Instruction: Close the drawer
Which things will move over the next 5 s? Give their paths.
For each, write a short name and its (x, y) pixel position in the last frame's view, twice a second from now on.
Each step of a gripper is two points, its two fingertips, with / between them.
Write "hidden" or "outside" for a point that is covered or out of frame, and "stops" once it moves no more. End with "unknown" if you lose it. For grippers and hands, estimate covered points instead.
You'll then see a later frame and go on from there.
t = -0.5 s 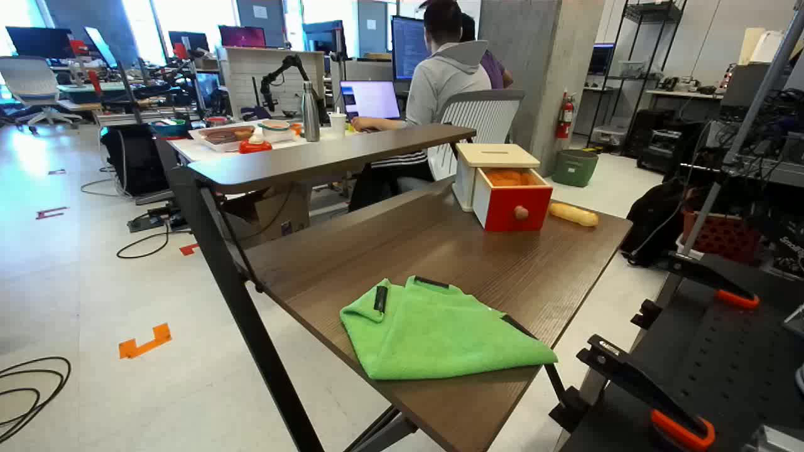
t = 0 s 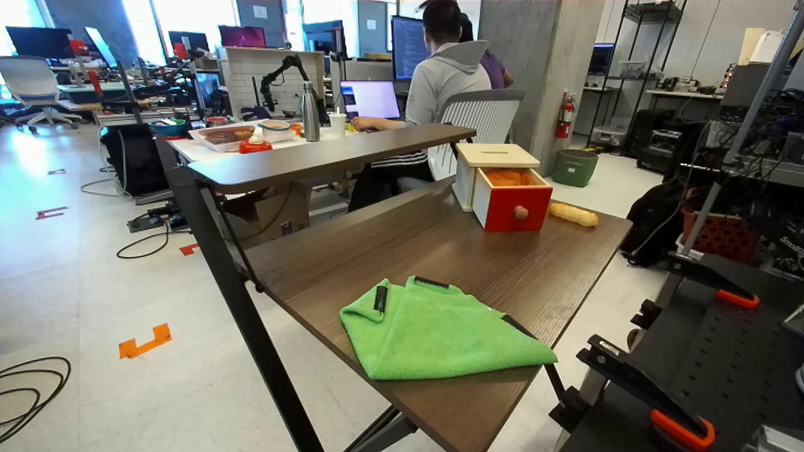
red wooden drawer with knob: (513, 200) (513, 200) (513, 200) (513, 200) (513, 200) (513, 200) (513, 200) (513, 200) (509, 197) (504, 192) (500, 187)
gripper: outside outside outside (650, 78)/(597, 74) (620, 155)/(569, 159) (594, 182)/(544, 187) (572, 198)/(526, 203) (551, 204)/(507, 208) (536, 202)/(493, 204) (531, 190)/(487, 190) (533, 186)/(491, 186)

